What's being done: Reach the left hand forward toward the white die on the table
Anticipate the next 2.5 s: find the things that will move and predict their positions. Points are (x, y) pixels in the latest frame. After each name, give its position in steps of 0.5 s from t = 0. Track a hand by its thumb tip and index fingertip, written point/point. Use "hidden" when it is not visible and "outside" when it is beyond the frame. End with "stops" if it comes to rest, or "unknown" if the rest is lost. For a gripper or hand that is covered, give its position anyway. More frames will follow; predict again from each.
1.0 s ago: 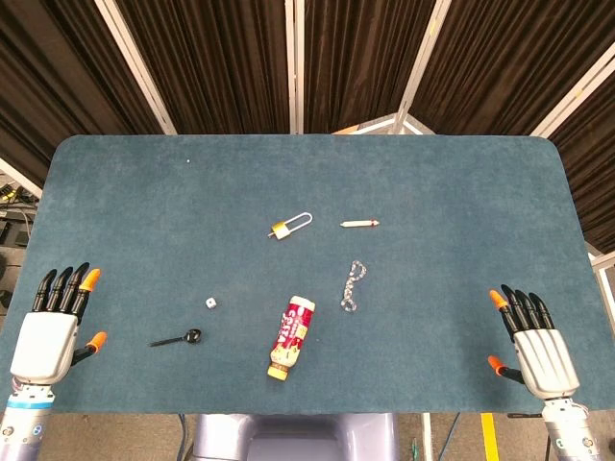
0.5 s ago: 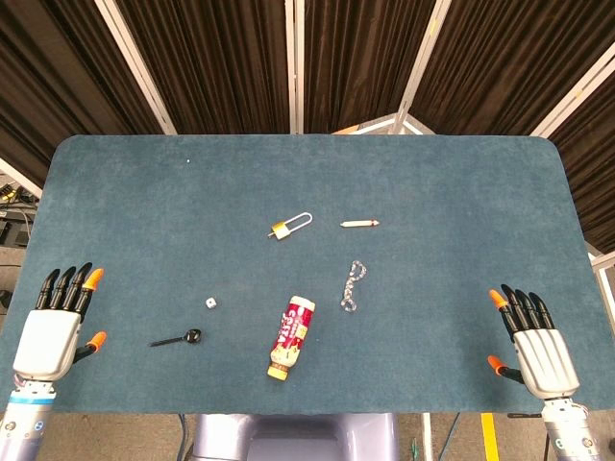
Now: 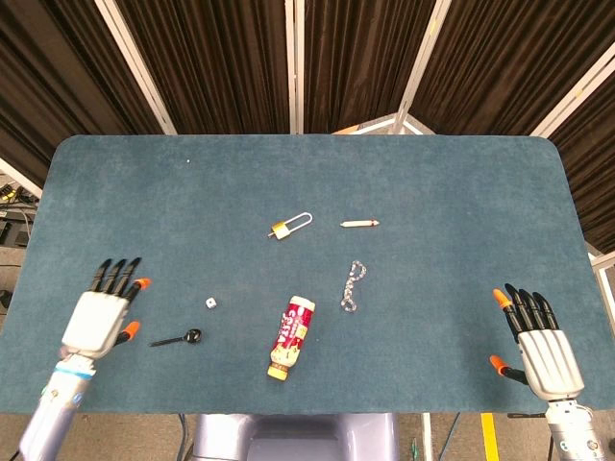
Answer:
white die: (210, 303) (210, 303) hidden hidden hidden (251, 283)
left hand: (136, 324)/(148, 280) (188, 299)/(201, 279) (215, 301)/(227, 287) (214, 303)/(224, 293) (215, 300)/(226, 286) (219, 283)/(238, 252)

